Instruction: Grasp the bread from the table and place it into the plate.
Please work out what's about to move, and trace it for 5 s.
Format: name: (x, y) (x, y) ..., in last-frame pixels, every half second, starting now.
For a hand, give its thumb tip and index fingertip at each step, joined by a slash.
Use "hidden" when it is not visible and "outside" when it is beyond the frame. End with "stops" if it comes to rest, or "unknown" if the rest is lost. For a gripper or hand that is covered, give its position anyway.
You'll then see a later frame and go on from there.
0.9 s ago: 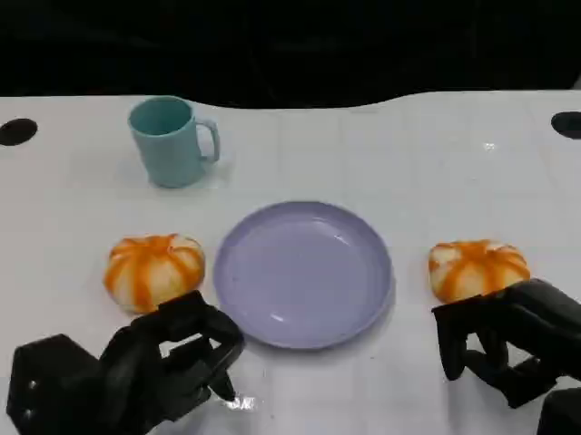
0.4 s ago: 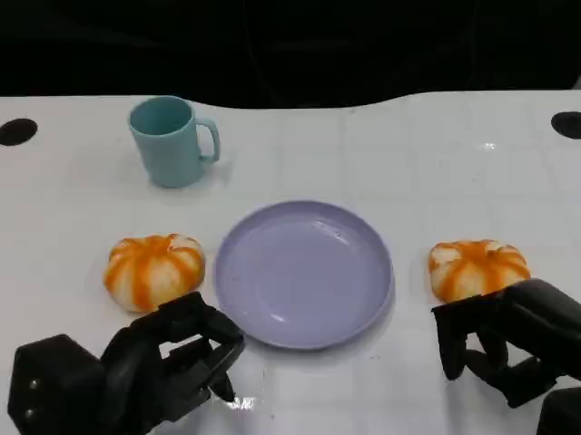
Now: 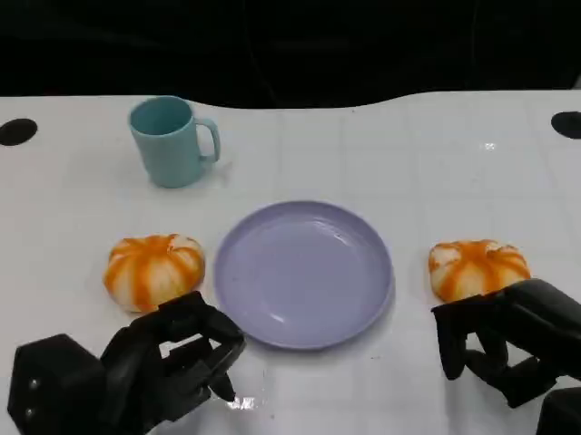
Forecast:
orange-striped bread bun: (478, 279) (478, 279) (478, 279) (478, 279) (478, 279) (478, 279) (478, 279) (450, 263) (421, 246) (392, 229) (357, 247)
right robot hand: (465, 354)/(451, 378) (453, 343)/(425, 351) (455, 327)/(416, 276) (477, 312)/(438, 219) (485, 329)/(436, 230) (479, 338)/(424, 252) (475, 322)/(427, 250) (444, 305)/(403, 243) (412, 289)/(379, 236) (381, 273)/(355, 228) (351, 290)/(313, 241)

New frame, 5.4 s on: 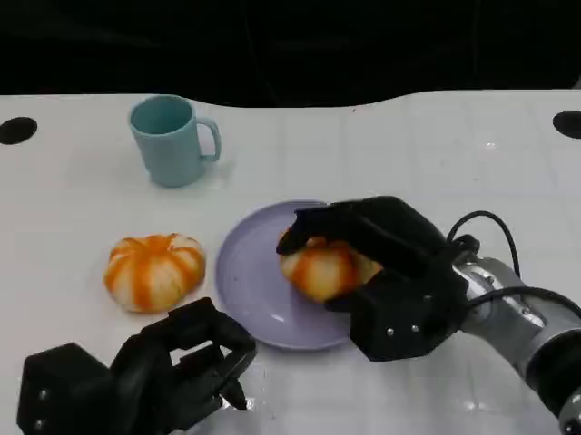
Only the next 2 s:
orange-striped bread bun: (330, 261) (285, 293) stops
right robot hand: (327, 304)/(279, 251) (313, 301)/(265, 220) (337, 302)/(288, 209) (409, 322)/(364, 255) (459, 340)/(431, 355)

